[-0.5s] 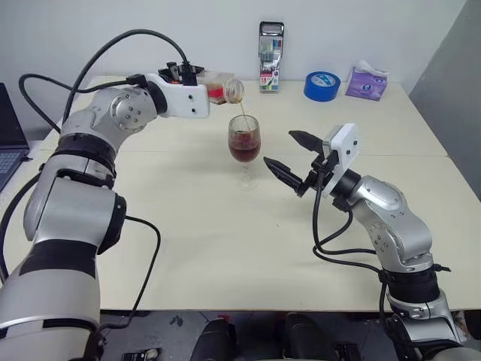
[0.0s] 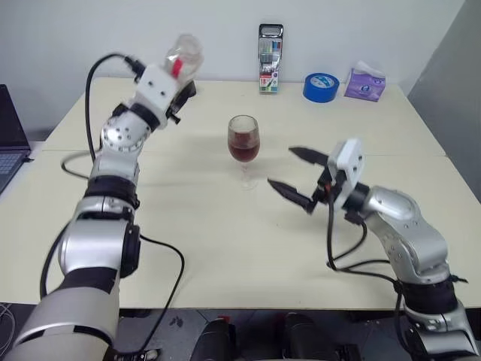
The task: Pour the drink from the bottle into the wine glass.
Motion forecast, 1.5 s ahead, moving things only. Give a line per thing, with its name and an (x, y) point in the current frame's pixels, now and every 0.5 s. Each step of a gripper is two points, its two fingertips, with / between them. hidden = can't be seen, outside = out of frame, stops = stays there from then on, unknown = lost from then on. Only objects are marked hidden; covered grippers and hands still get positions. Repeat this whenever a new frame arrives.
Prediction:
clear plastic bottle with red label: (180, 66) (170, 108) (160, 150) (159, 158)
left gripper: (167, 68)/(192, 82) (158, 111)/(184, 118) (150, 155)/(175, 153) (141, 166)/(182, 164)
right gripper: (268, 179)/(289, 148) (266, 194)/(285, 161) (265, 209)/(281, 173) (266, 211)/(283, 177)

